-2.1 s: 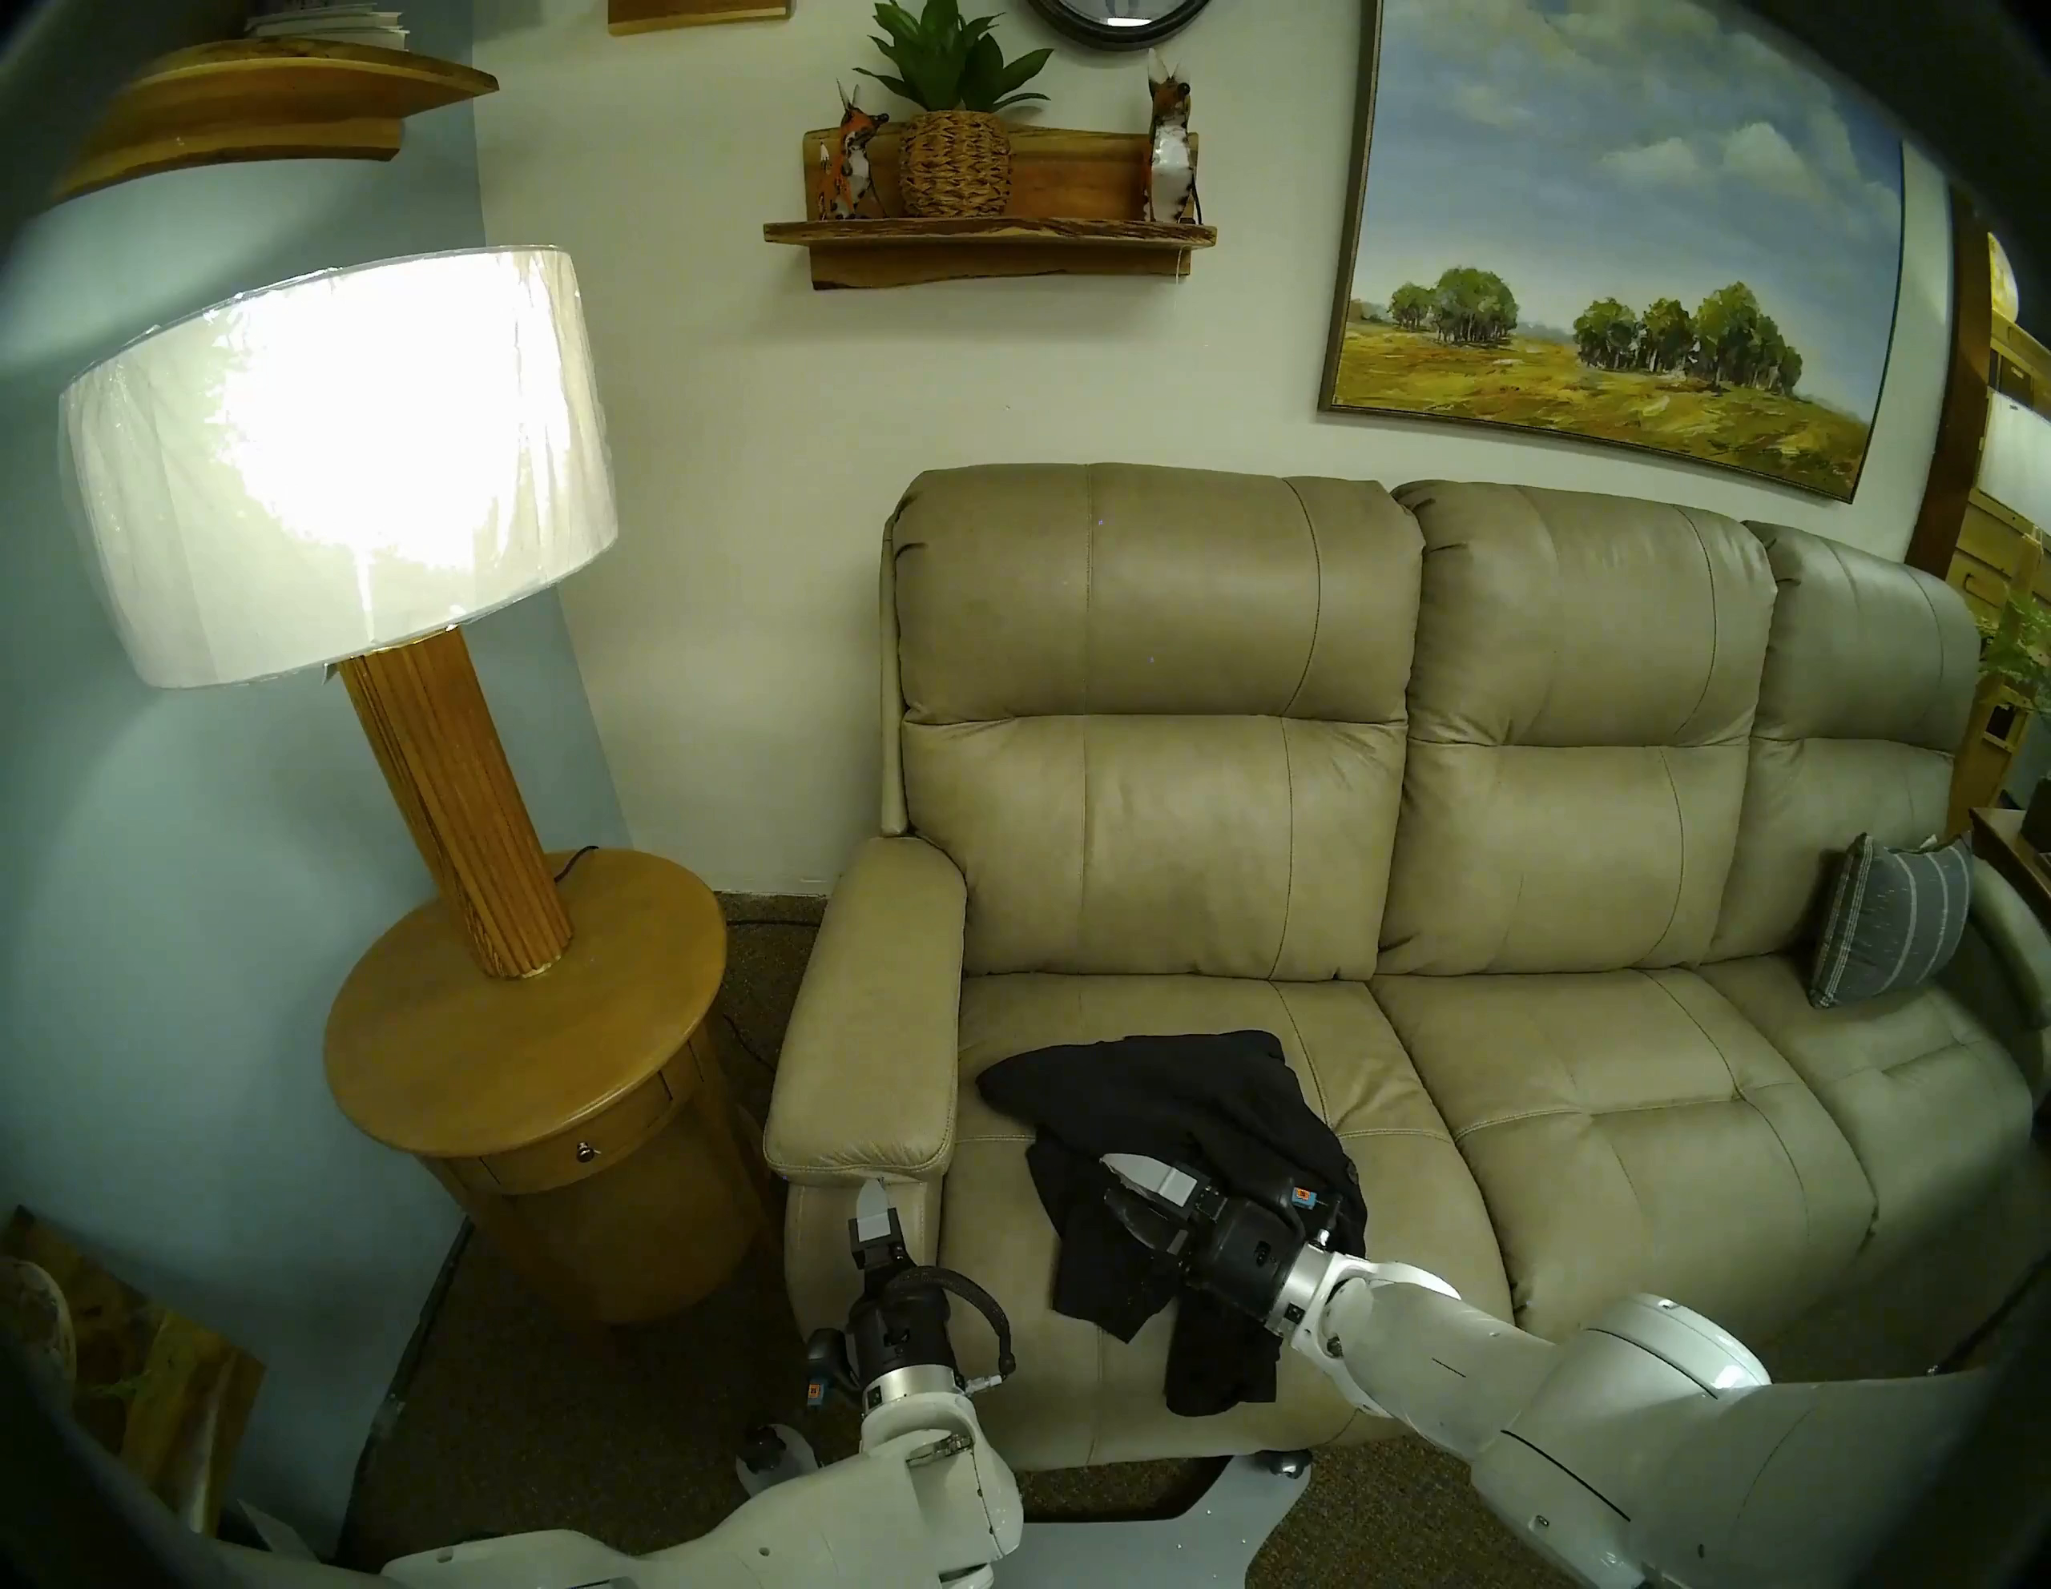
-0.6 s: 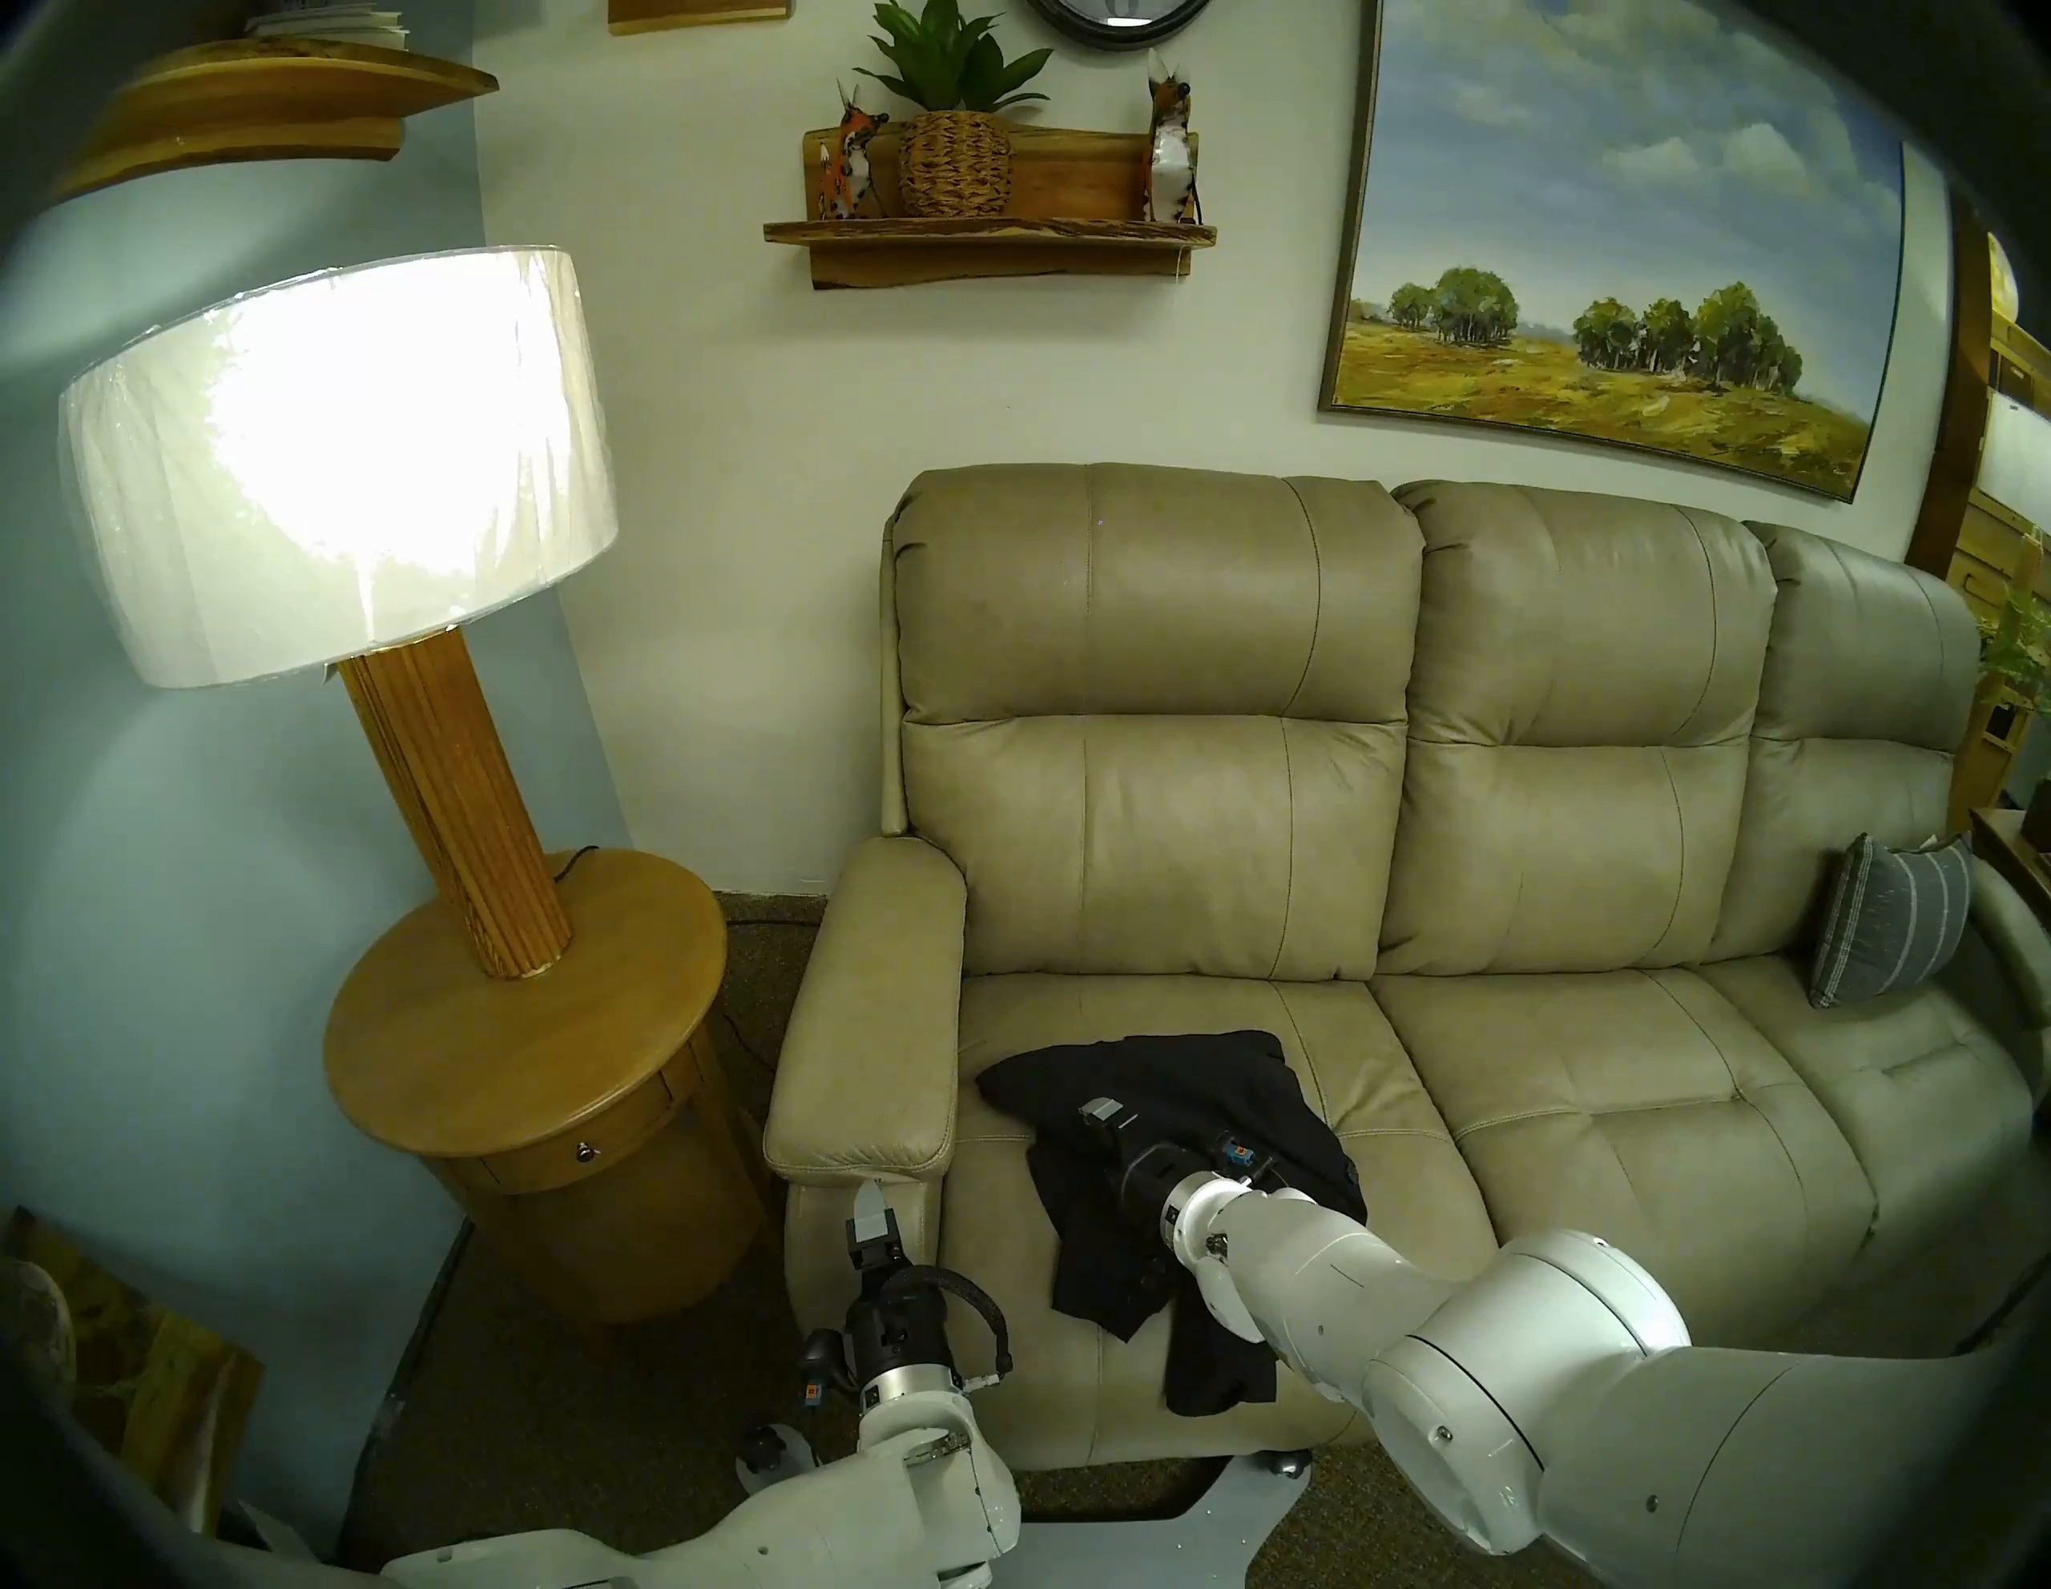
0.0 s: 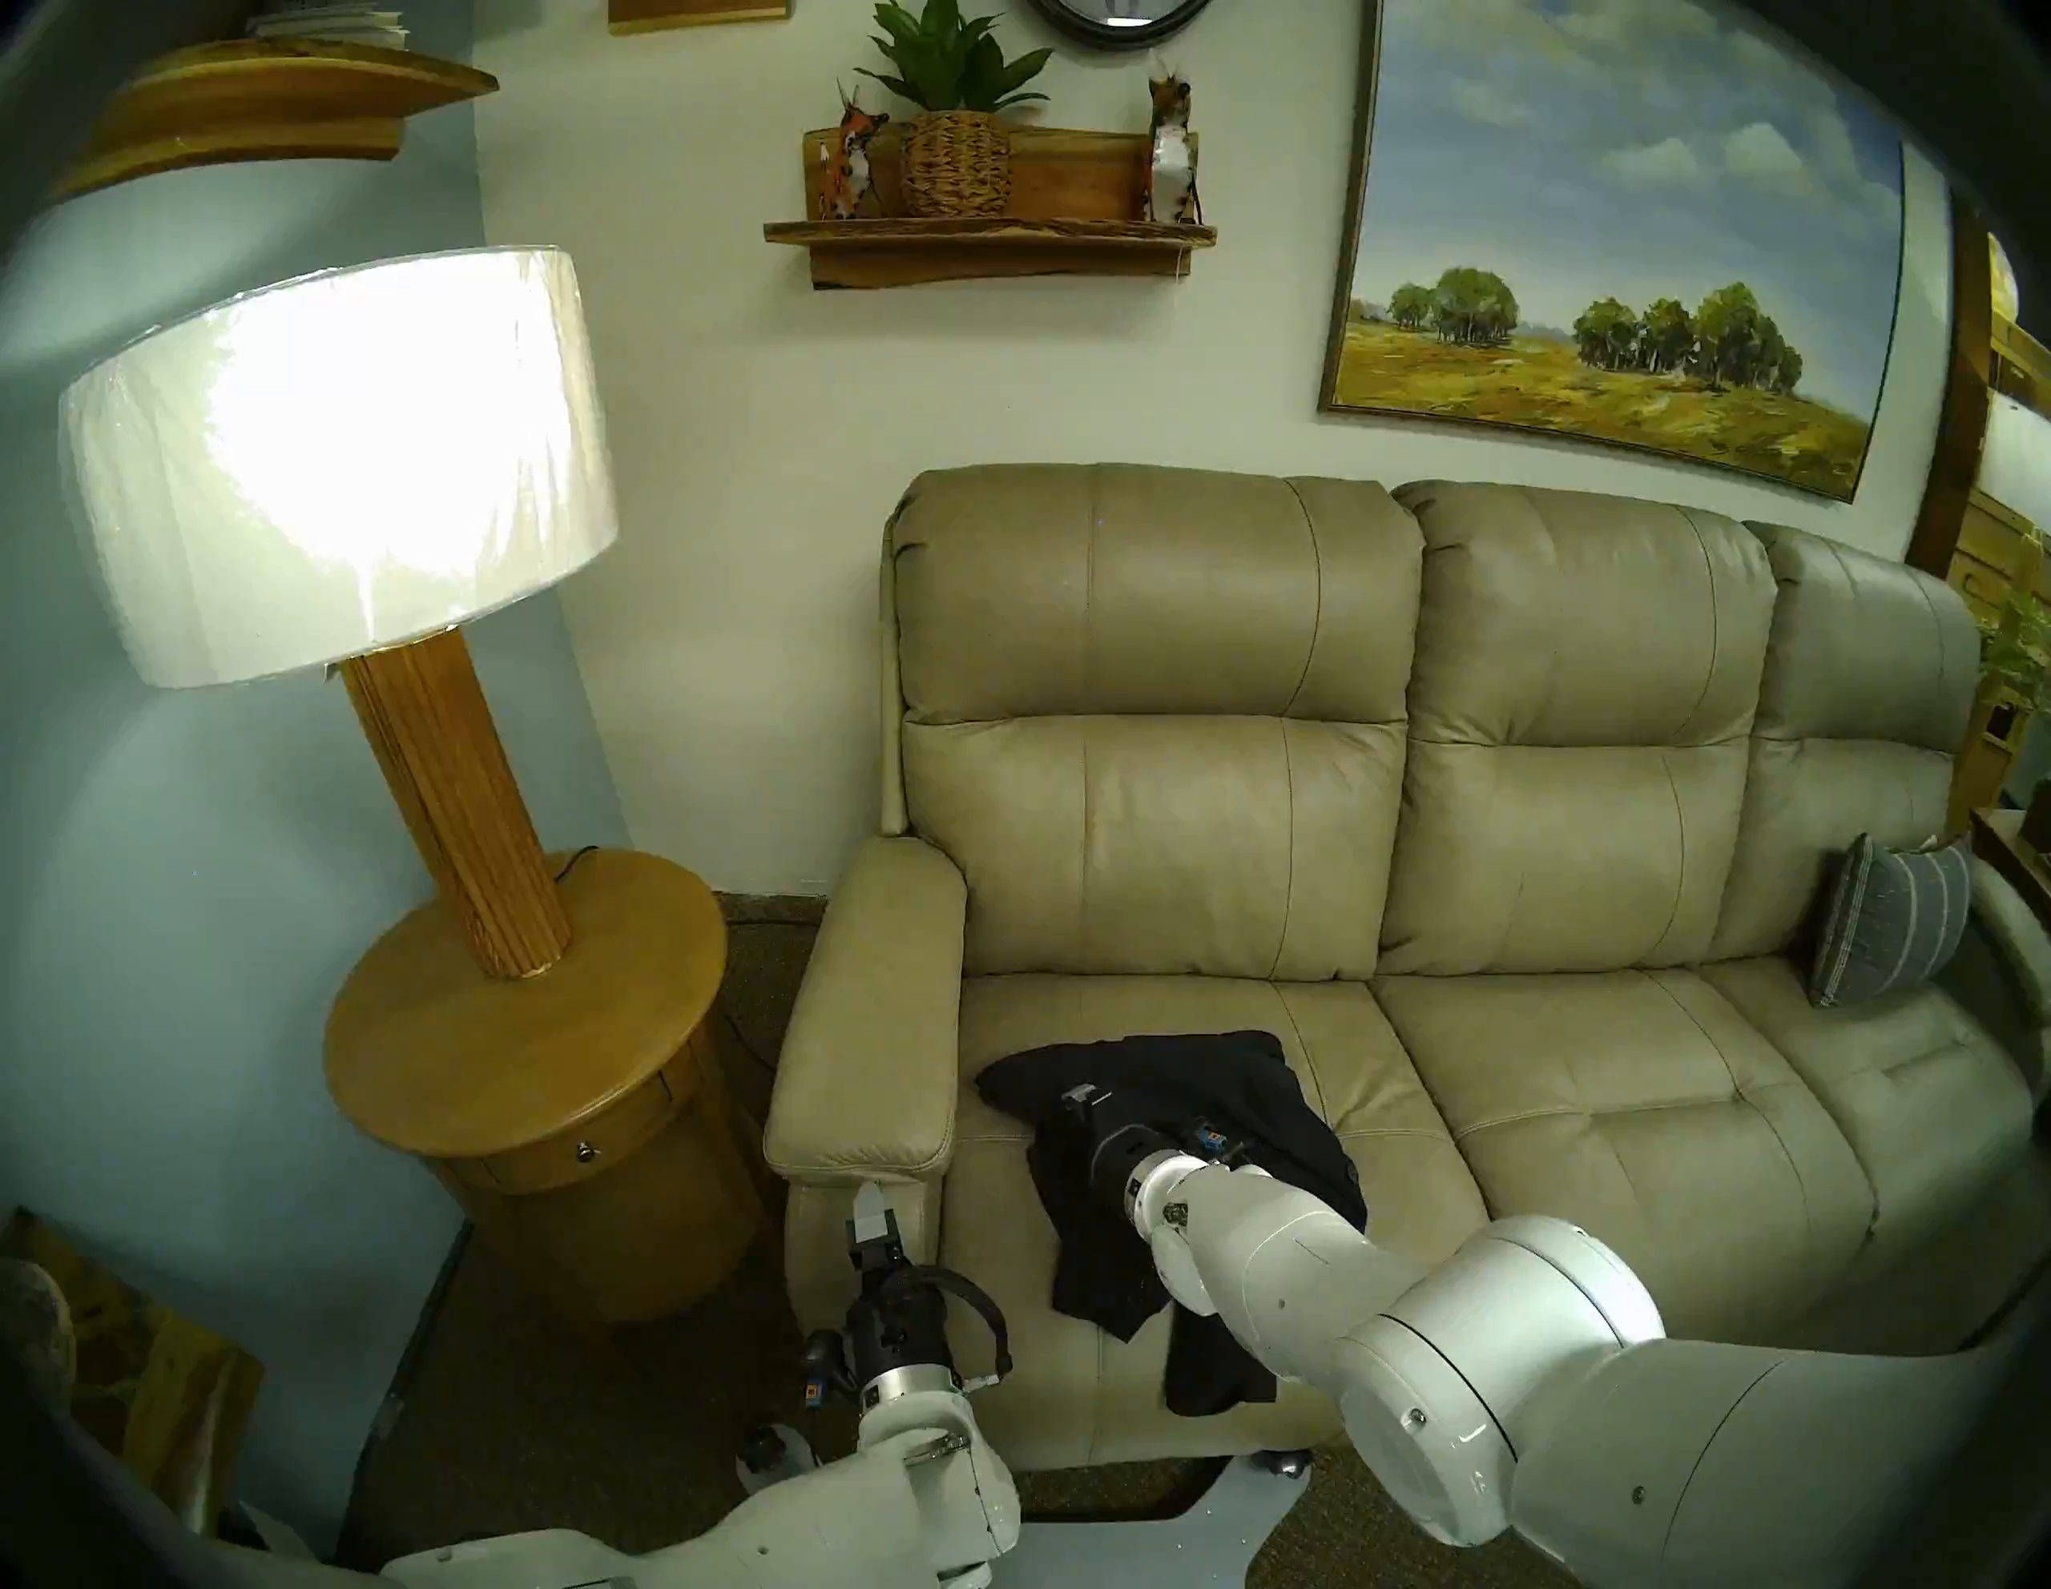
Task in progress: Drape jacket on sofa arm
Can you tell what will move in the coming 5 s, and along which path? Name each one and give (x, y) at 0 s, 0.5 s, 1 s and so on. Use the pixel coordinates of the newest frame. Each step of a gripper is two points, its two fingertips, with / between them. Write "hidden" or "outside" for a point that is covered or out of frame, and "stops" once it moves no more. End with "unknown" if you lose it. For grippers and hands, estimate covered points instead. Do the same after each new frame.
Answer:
black jacket: (1179, 1185) (1178, 1187) (1176, 1189) (1175, 1194) (1173, 1199) (1173, 1201) (1170, 1202) (1163, 1205) (1128, 1208) stops
robot's right gripper: (1087, 1153)/(1063, 1094) (1068, 1155)/(1066, 1150) (1067, 1189)/(1066, 1188) (1088, 1272)/(1086, 1268) (1089, 1256)/(1074, 1210) (1077, 1208)/(1056, 1155) (1072, 1204)/(1054, 1156) (1038, 1170)/(1038, 1168) (977, 1147)/(976, 1145) (971, 1182)/(970, 1180) (970, 1186)/(970, 1185)

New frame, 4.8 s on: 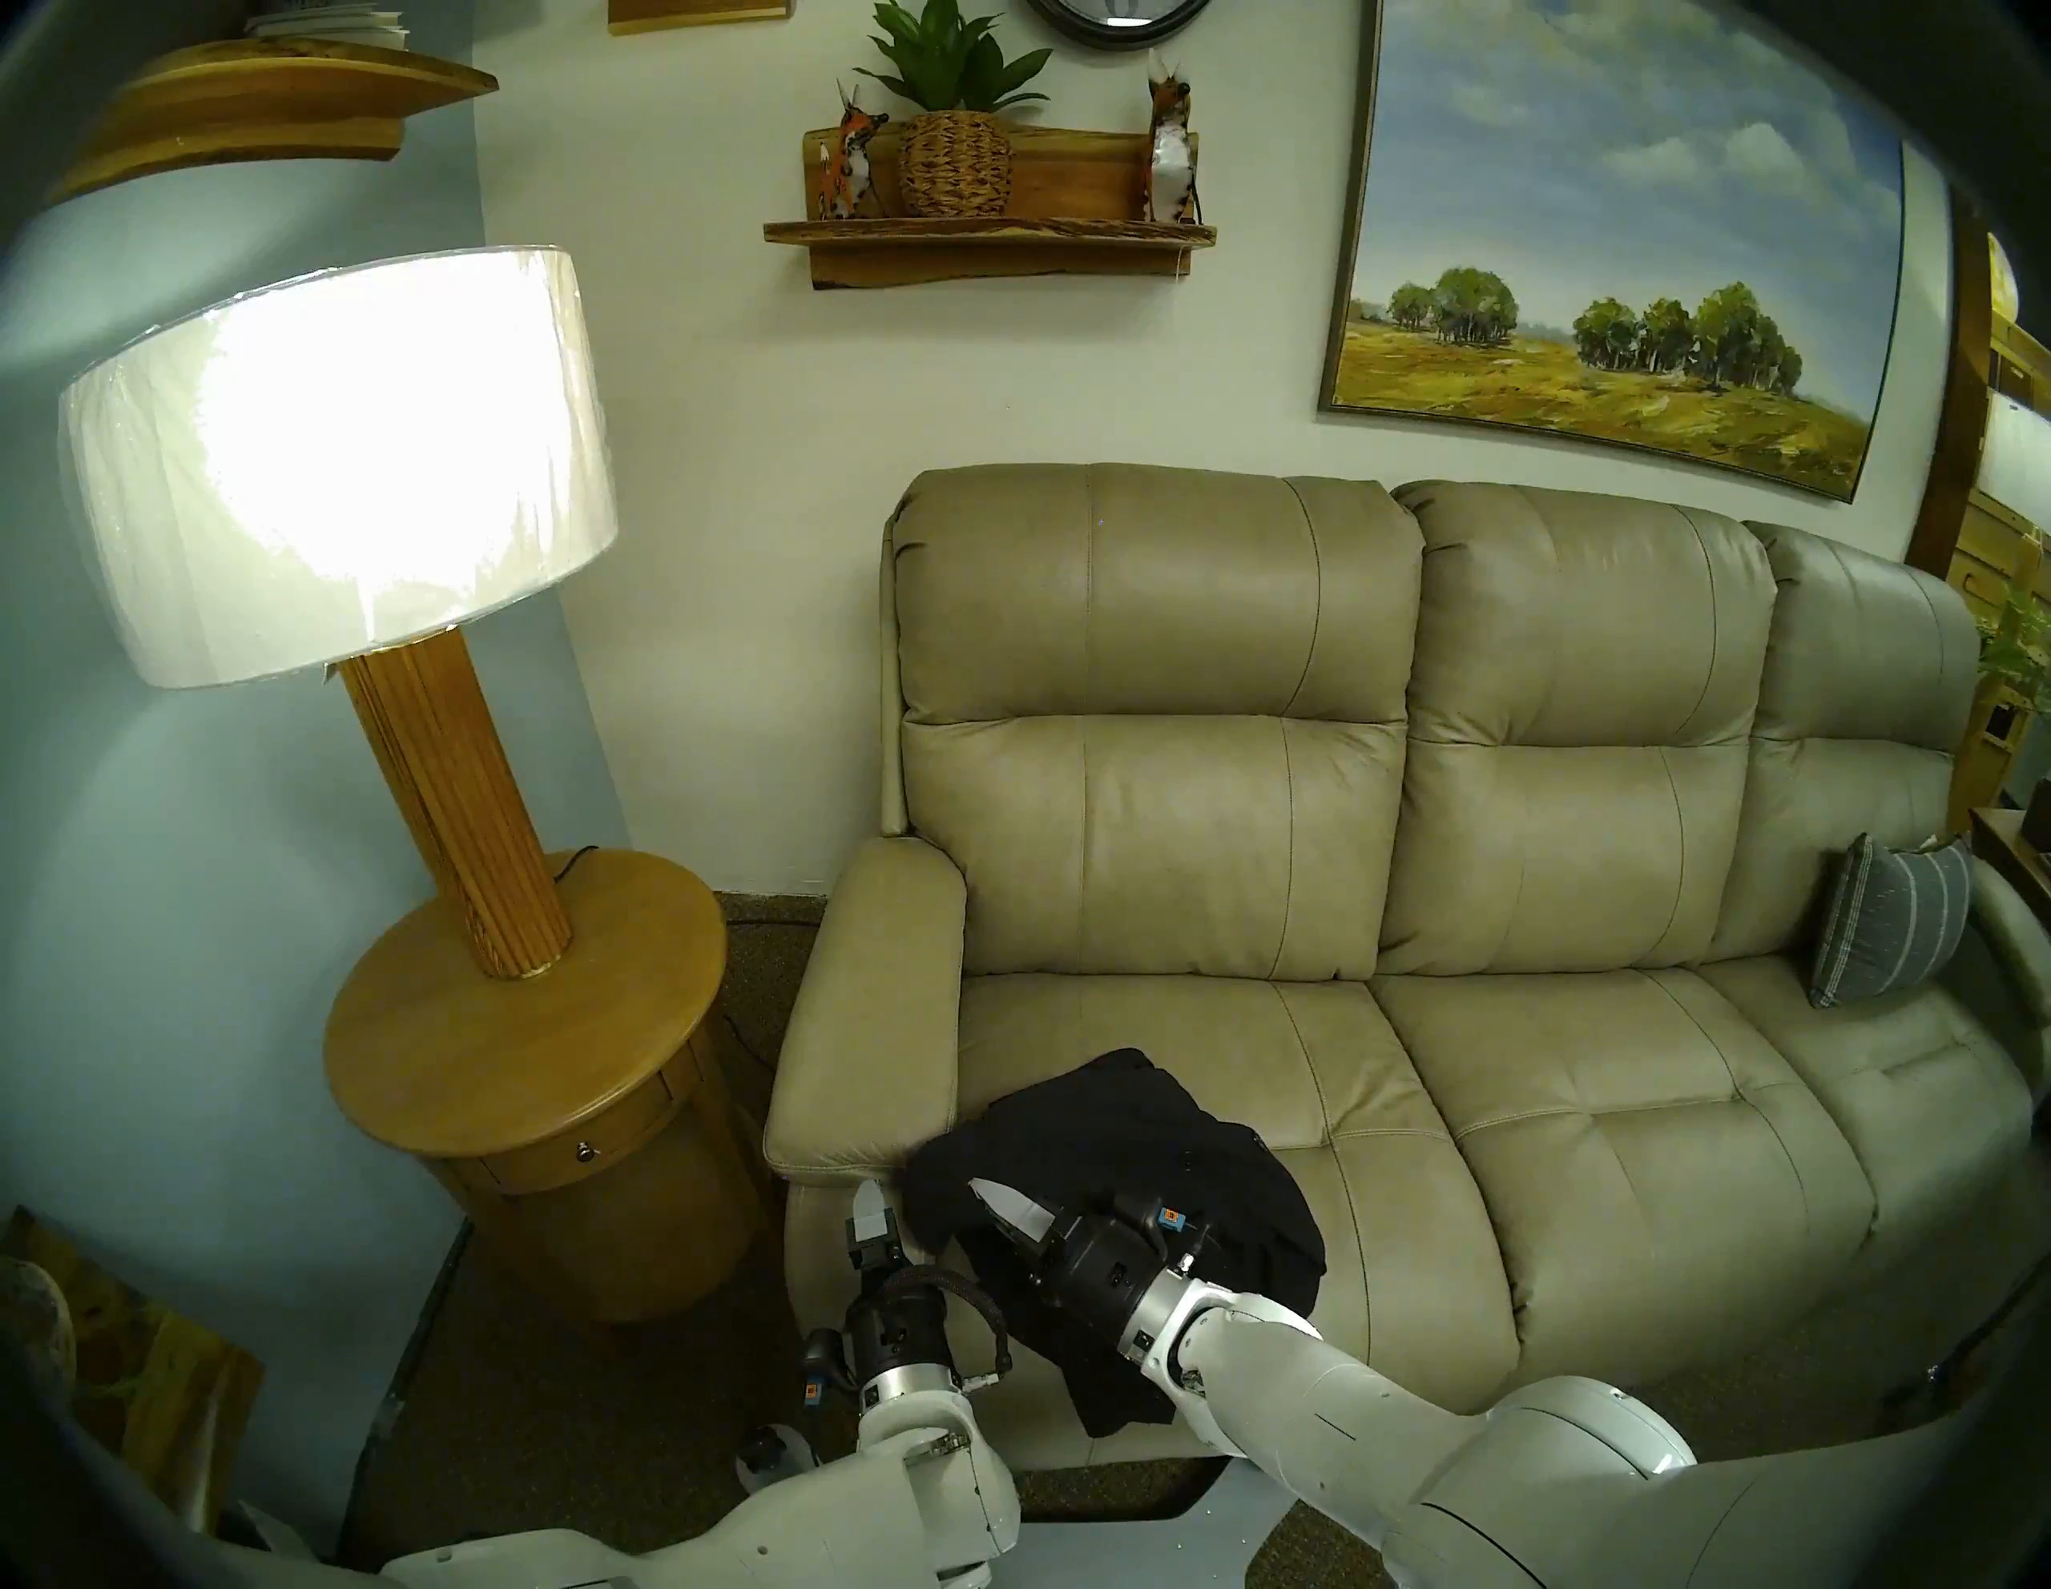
black jacket: (1115, 1214) (1112, 1214) (1118, 1217) (1125, 1219) (1131, 1221) (1131, 1221) (1130, 1217) (1136, 1213) (1116, 1189) (1052, 1157) (983, 1123)
robot's left gripper: (890, 1236)/(869, 1184) (901, 1239)/(883, 1183) (899, 1184)/(883, 1130) (944, 1173)/(925, 1118) (977, 1191)/(956, 1137) (974, 1197)/(954, 1141) (977, 1109)/(974, 1099) (993, 1096)/(992, 1087) (972, 982)/(969, 973) (806, 923)/(801, 914) (644, 1001)/(639, 991)
robot's right gripper: (972, 1187)/(972, 1186) (969, 1176)/(969, 1174) (975, 1169)/(974, 1168) (985, 1163)/(985, 1162) (995, 1156)/(995, 1154) (996, 1146)/(996, 1145) (1005, 1155)/(1005, 1154) (1018, 1186)/(1010, 1156) (1086, 1249)/(1075, 1211) (1136, 1302)/(1125, 1261) (1149, 1324)/(1139, 1283)

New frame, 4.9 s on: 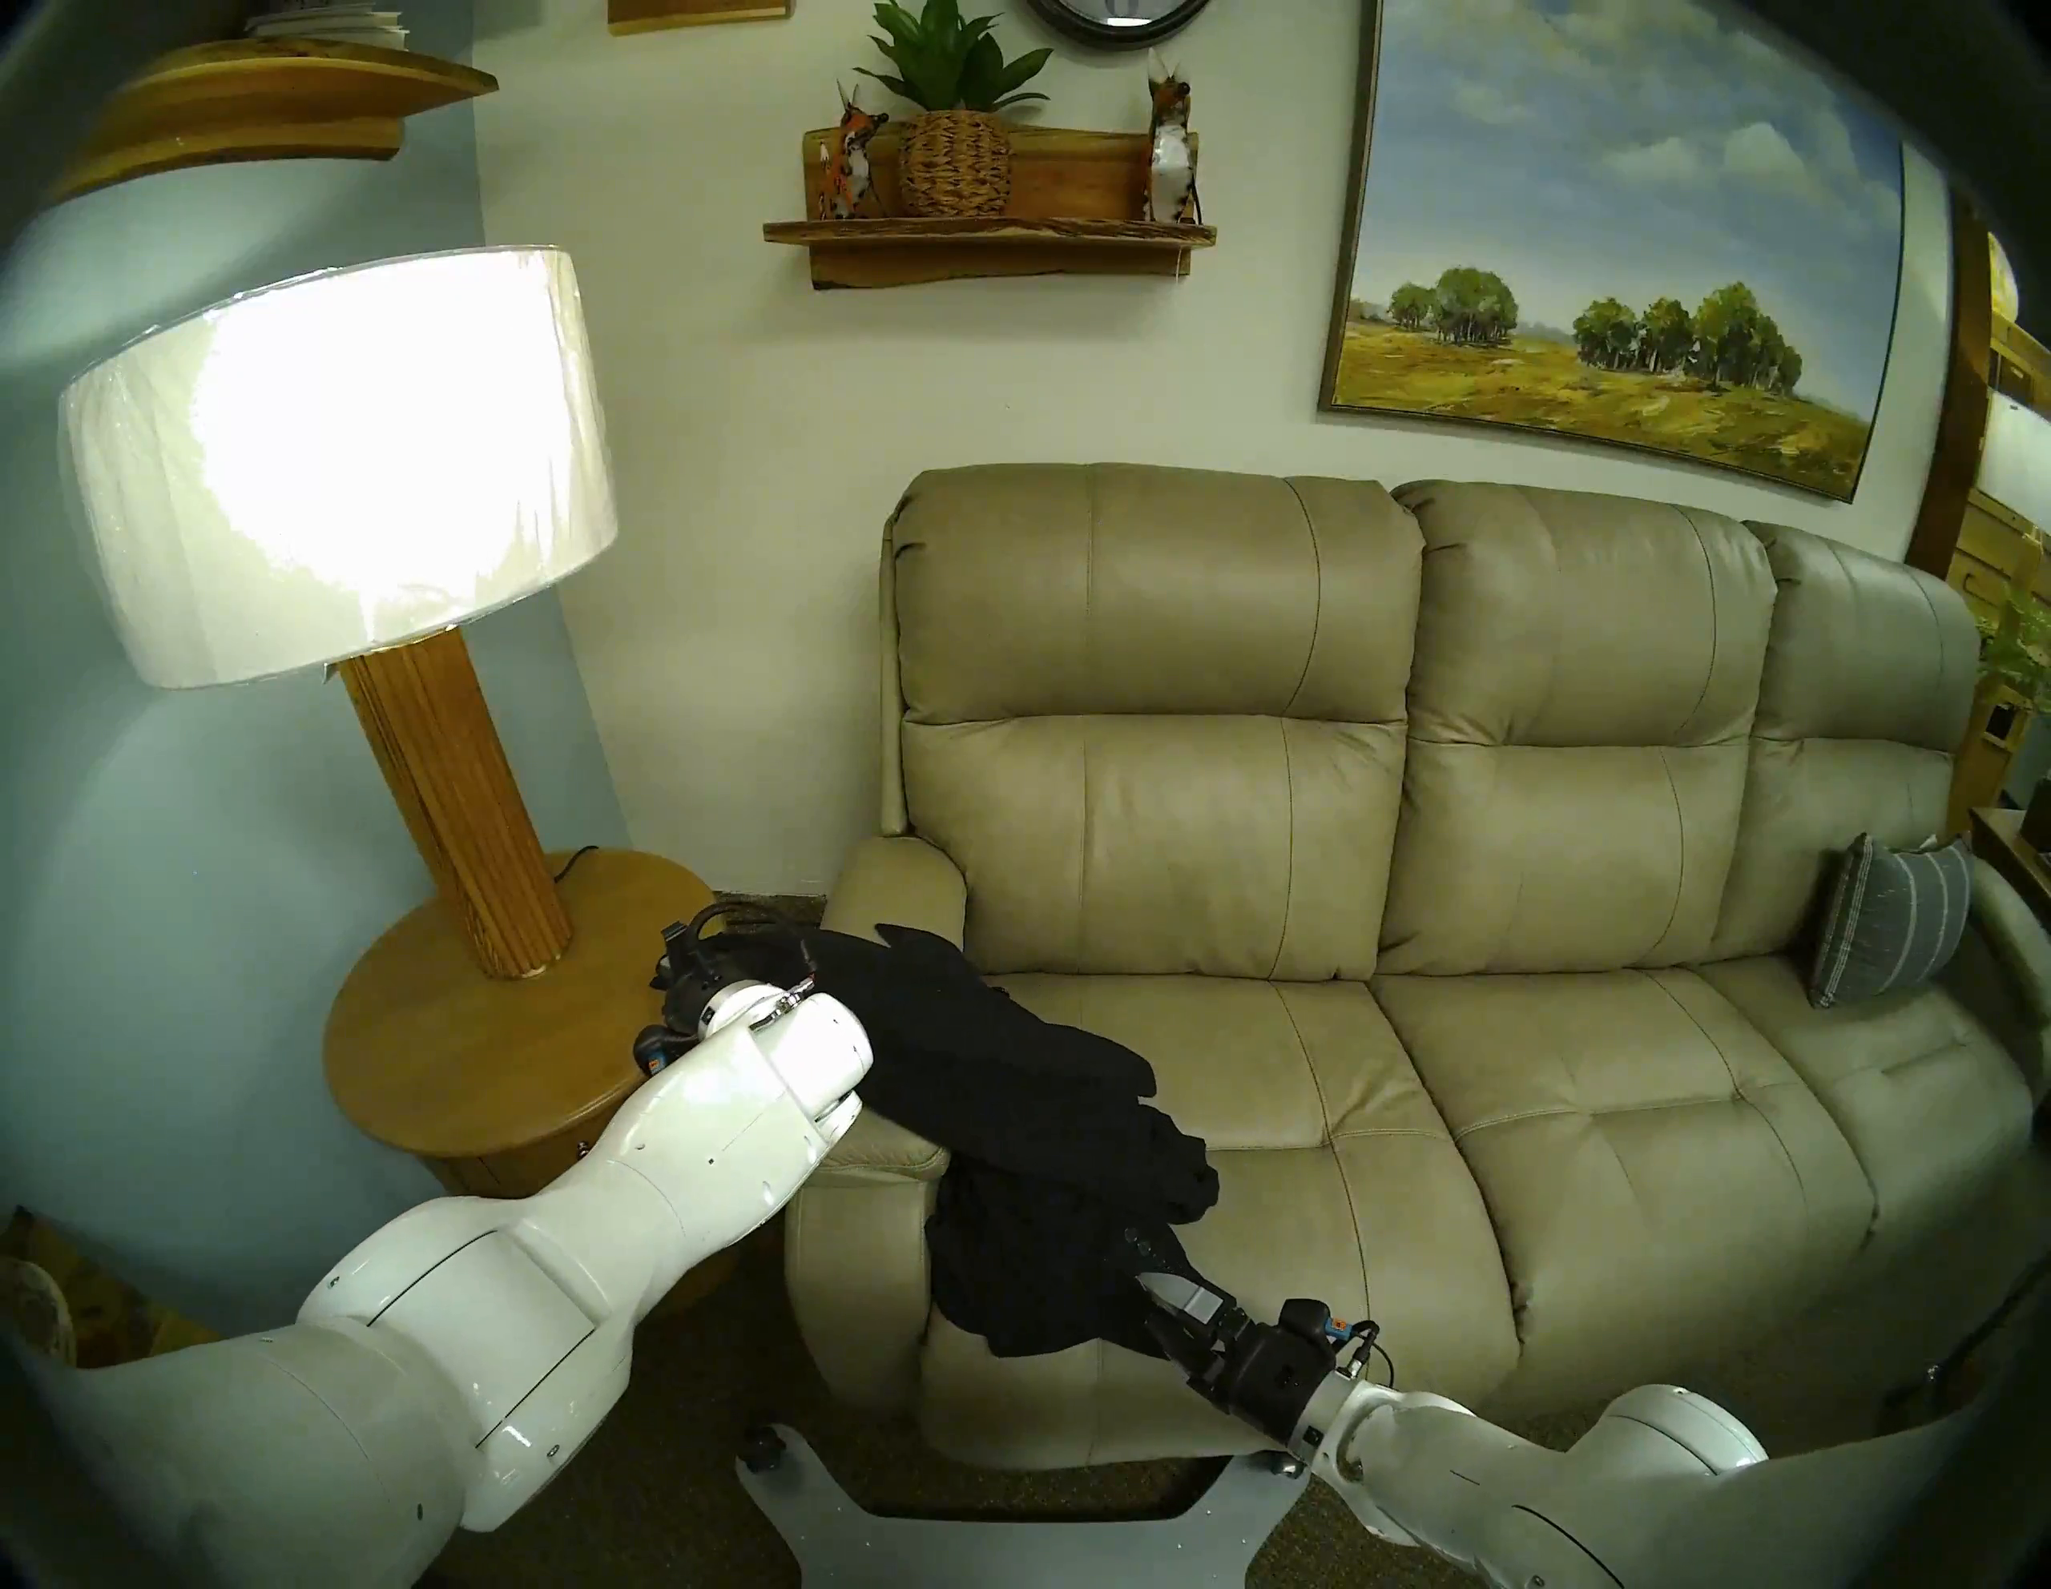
black jacket: (994, 1121) (942, 1128) (907, 1125) (907, 1125) (909, 1125) (906, 1125) (906, 1130) (907, 1134) (901, 1128) (894, 1108) (891, 1091)
robot's left gripper: (665, 975)/(660, 965) (583, 1081)/(577, 1073) (564, 1085)/(557, 1076) (569, 1077)/(548, 1047) (594, 1078)/(556, 1026) (624, 1082)/(586, 1030) (694, 1138)/(656, 1084) (721, 1177)/(689, 1120) (750, 1195)/(724, 1140) (762, 1236)/(739, 1184) (733, 1242)/(704, 1196)
robot's right gripper: (1147, 1320)/(1137, 1278) (1145, 1336)/(1137, 1294) (1134, 1342)/(1124, 1300) (1110, 1341)/(1100, 1300) (1072, 1325)/(1059, 1283) (1033, 1299)/(1018, 1257) (1027, 1265)/(1011, 1224) (1038, 1227)/(1022, 1183) (1010, 1162)/(1008, 1156) (948, 1086)/(946, 1084) (909, 1048)/(908, 1046)

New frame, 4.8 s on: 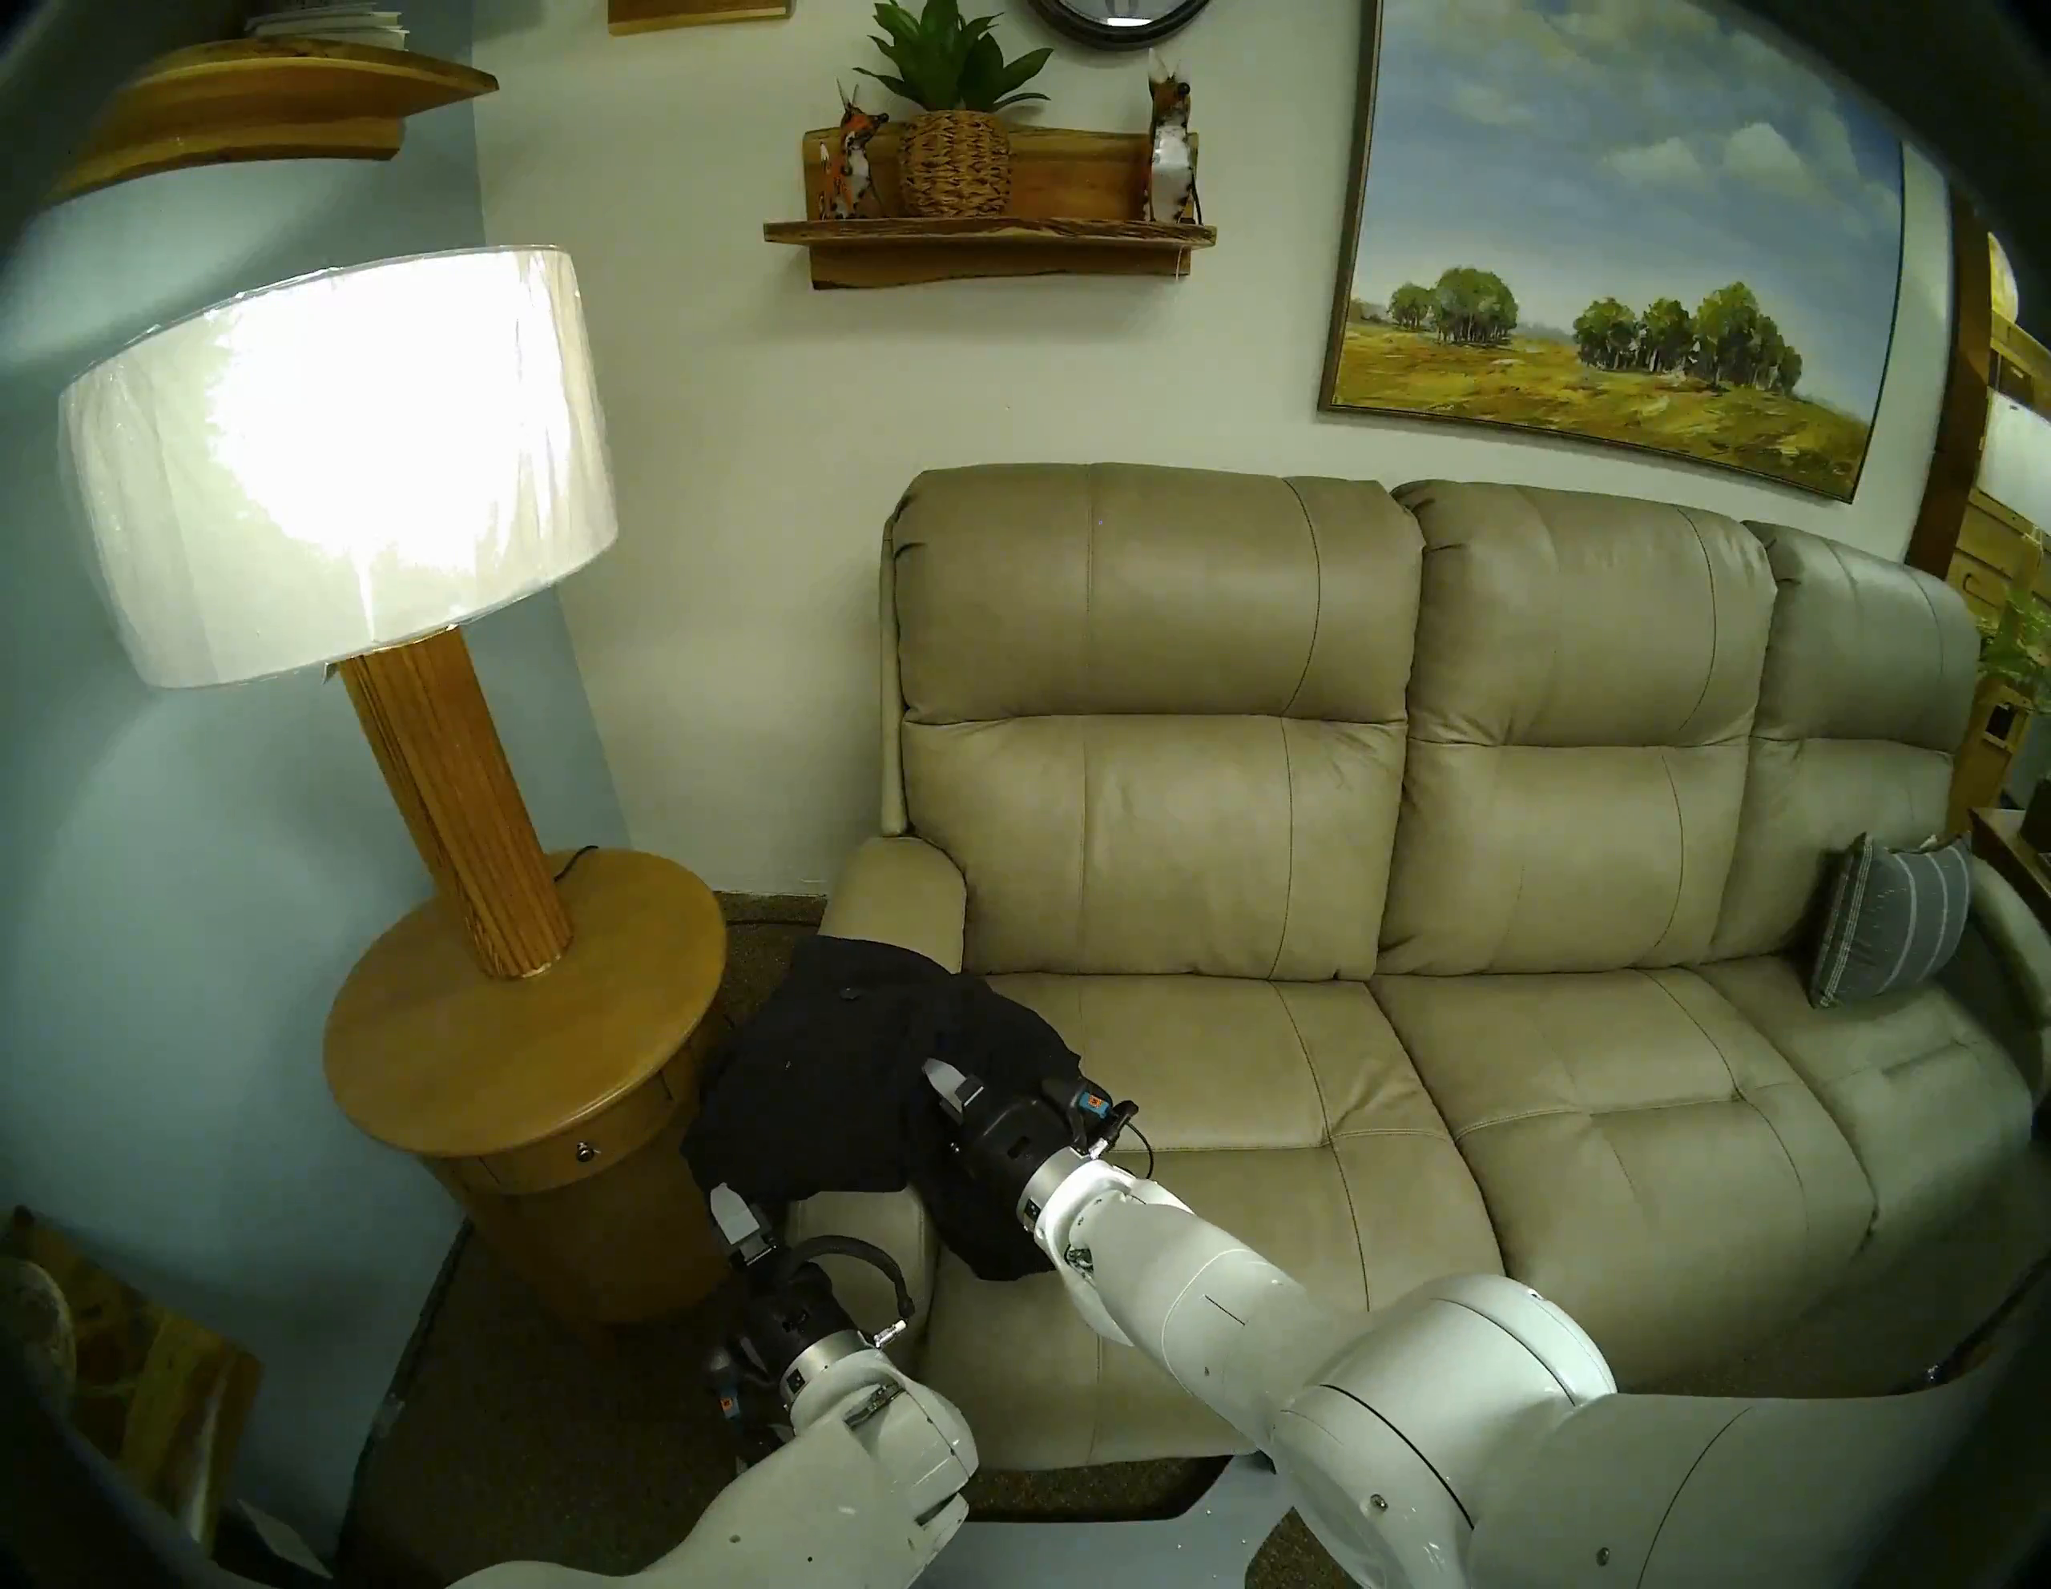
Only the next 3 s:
robot's left gripper: (741, 1239)/(715, 1191) (727, 1243)/(694, 1200) (697, 1259)/(656, 1216) (681, 1265)/(634, 1224) (698, 1275)/(651, 1229) (760, 1274)/(725, 1220) (830, 1288)/(804, 1227)
robot's right gripper: (923, 1065)/(921, 1063) (891, 1039)/(889, 1037) (955, 1076)/(914, 1046) (1076, 1174)/(1044, 1143) (1161, 1212)/(1144, 1180) (1179, 1243)/(1178, 1216) (1167, 1266)/(1178, 1242)

